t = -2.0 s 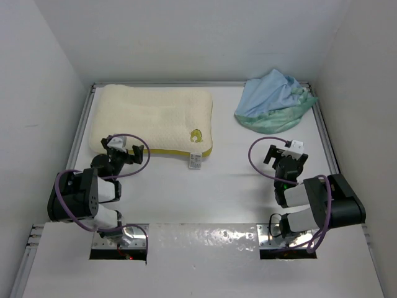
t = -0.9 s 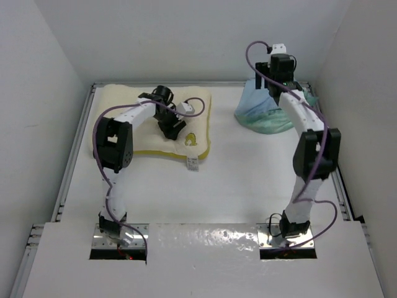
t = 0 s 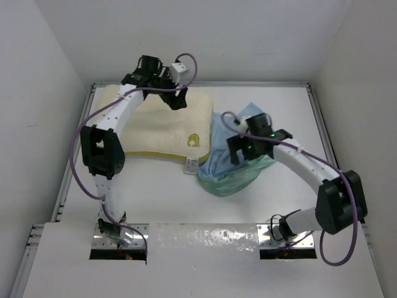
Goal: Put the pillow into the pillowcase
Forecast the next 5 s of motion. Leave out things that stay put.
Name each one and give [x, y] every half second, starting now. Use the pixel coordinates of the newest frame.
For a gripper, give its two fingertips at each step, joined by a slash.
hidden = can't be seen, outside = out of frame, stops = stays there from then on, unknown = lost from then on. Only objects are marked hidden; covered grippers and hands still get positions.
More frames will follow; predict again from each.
blue and green pillowcase: [235, 153] [236, 155] [236, 153] [252, 93] [228, 108] [229, 129] [229, 130] [225, 126] [229, 119] [234, 132] [241, 151]
robot's left gripper: [178, 94]/[187, 106] [228, 136]/[231, 150] [230, 152]/[230, 152] [211, 58]/[211, 58] [198, 48]/[198, 48] [187, 99]/[191, 107] [177, 118]/[186, 127] [185, 96]/[185, 96] [193, 63]/[193, 63] [215, 60]/[215, 61] [235, 82]/[235, 82]
robot's right gripper: [233, 160]/[252, 154] [258, 152]/[274, 157] [268, 155]/[268, 155] [316, 94]/[316, 94] [310, 106]/[322, 112] [292, 142]/[302, 150] [273, 159]/[279, 163] [267, 163]/[272, 165] [271, 139]/[273, 140] [224, 169]/[229, 167] [258, 135]/[268, 136]

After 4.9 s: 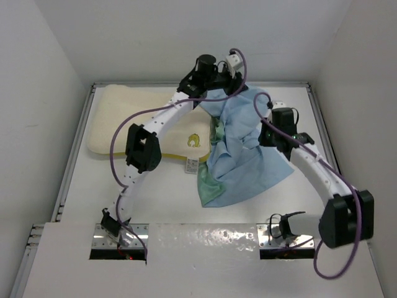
cream pillow with yellow edge: [153, 122] [153, 122] [153, 122] [153, 122] [152, 123] [151, 135] [149, 147] [148, 158] [147, 160] [160, 164] [185, 158]
blue and green pillowcase: [241, 151] [244, 152] [252, 153] [254, 156] [254, 155] [255, 151] [255, 147] [255, 143] [255, 143] [255, 143] [257, 140]
robot's left gripper: [243, 82]/[246, 86] [215, 121]/[220, 132] [218, 132]/[223, 142] [186, 100]/[197, 111] [115, 127]/[132, 133] [127, 136]/[127, 136] [120, 135]/[127, 151] [173, 125]/[176, 138] [174, 134]/[174, 135] [184, 140]/[184, 141] [216, 130]/[216, 130]
robot's right gripper: [259, 138]/[260, 138] [258, 134]/[266, 135] [304, 164]/[304, 164] [256, 145]/[263, 142] [225, 162]/[233, 153] [236, 125]/[236, 125] [248, 103]/[248, 103] [237, 107]/[248, 106] [245, 120]/[258, 118] [249, 114]/[249, 114] [244, 109]/[244, 109]

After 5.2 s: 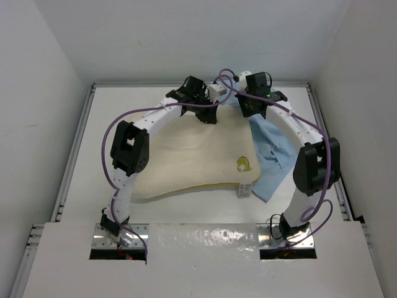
cream pillow with yellow edge: [193, 151] [193, 147] [193, 147] [193, 147] [192, 146] [197, 139] [194, 142] [194, 142] [194, 142] [194, 142] [193, 138]
blue and green pillowcase: [258, 138] [259, 133] [260, 129] [260, 129] [259, 129] stops
robot's left gripper: [214, 120]/[215, 121] [205, 111]/[214, 116] [211, 98]/[211, 98] [224, 153]/[222, 170] [226, 156]/[226, 156] [234, 133]/[234, 133] [229, 148]/[229, 148] [229, 148]/[229, 148] [228, 148]/[228, 148] [227, 147]/[227, 147] [228, 137]/[229, 137]
robot's right gripper: [245, 111]/[245, 111] [235, 116]/[254, 106] [278, 133]/[285, 135] [278, 149]/[286, 152] [279, 152]/[279, 152] [269, 152]/[269, 152] [269, 151]/[274, 153] [262, 125]/[271, 127] [254, 131]/[261, 132] [254, 134]/[254, 134] [251, 137]/[251, 137]

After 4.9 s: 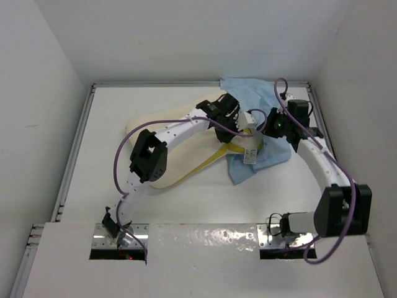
cream pillow with yellow edge: [194, 138] [192, 136] [190, 135] [189, 135] [218, 168] [221, 171] [221, 171] [220, 169] [222, 165] [226, 163] [226, 157]
blue and green pillowcase: [256, 128] [258, 132] [260, 130] [259, 131] [238, 105] [230, 107] [229, 107] [229, 107] [229, 105] [228, 104] [232, 102]
robot's left gripper: [227, 140]/[227, 140] [233, 140]/[233, 141] [189, 95]/[198, 104] [151, 104]/[161, 108] [172, 156]/[176, 162] [158, 109]/[163, 114] [172, 123]/[177, 127] [174, 123]/[174, 123] [172, 120]/[173, 121] [170, 116]/[170, 116] [172, 120]/[172, 120]
robot's right gripper: [258, 129]/[258, 129] [241, 139]/[244, 141] [256, 111]/[259, 112] [235, 98]/[241, 101] [185, 112]/[189, 112] [201, 90]/[216, 90] [185, 145]/[202, 138] [182, 154]/[195, 148] [197, 143]/[197, 143] [198, 145]/[199, 144] [200, 131]/[201, 131]

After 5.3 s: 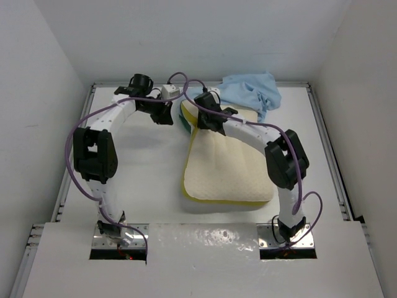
cream pillow with yellow edge: [226, 153] [223, 155] [224, 155] [223, 147] [222, 131] [223, 134] [222, 136] [223, 137] [213, 142] [200, 150] [196, 148]
blue and green pillowcase: [235, 100] [235, 100] [235, 100] [228, 95] [212, 89] [200, 97] [189, 110] [185, 114] [183, 113] [179, 112] [183, 112]
robot's left gripper: [173, 123]/[173, 123] [169, 115]/[182, 120] [173, 116]/[184, 119] [181, 117]/[181, 117] [181, 135]/[181, 135] [185, 144]/[185, 144] [168, 140]/[169, 148] [203, 99]/[208, 109] [190, 102]/[191, 103] [202, 98]/[202, 98] [208, 136]/[208, 136]
robot's right gripper: [202, 122]/[202, 122] [200, 128]/[200, 128] [200, 128]/[200, 128] [200, 120]/[200, 120] [202, 105]/[202, 105] [197, 113]/[197, 113] [192, 121]/[208, 122] [227, 83]/[245, 84] [219, 109]/[229, 110] [211, 129]/[211, 129] [216, 118]/[216, 118]

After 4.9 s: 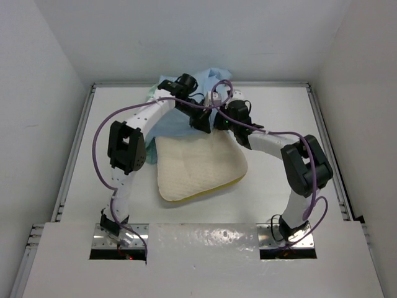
cream pillow with yellow edge: [195, 148] [199, 148] [200, 148] [197, 141] [187, 122] [186, 135] [178, 149] [162, 150] [156, 149] [159, 148] [159, 150]
blue and green pillowcase: [184, 112] [183, 112] [183, 111] [182, 108] [172, 103] [156, 115] [156, 115] [151, 112] stops
robot's left gripper: [211, 132]/[211, 132] [169, 114]/[176, 125] [138, 149]/[152, 155] [152, 148]/[152, 148] [156, 147]/[156, 147] [126, 155]/[126, 155] [123, 154]/[123, 154] [123, 154]/[123, 154] [122, 148]/[122, 148] [121, 151]/[123, 152] [92, 89]/[102, 95]
robot's right gripper: [213, 118]/[213, 118] [214, 121]/[232, 122] [167, 143]/[185, 132] [175, 148]/[175, 148] [161, 109]/[170, 110] [185, 110]/[187, 109] [206, 129]/[223, 129] [177, 145]/[179, 145] [202, 137]/[202, 137] [193, 137]/[202, 138] [199, 133]/[212, 133]

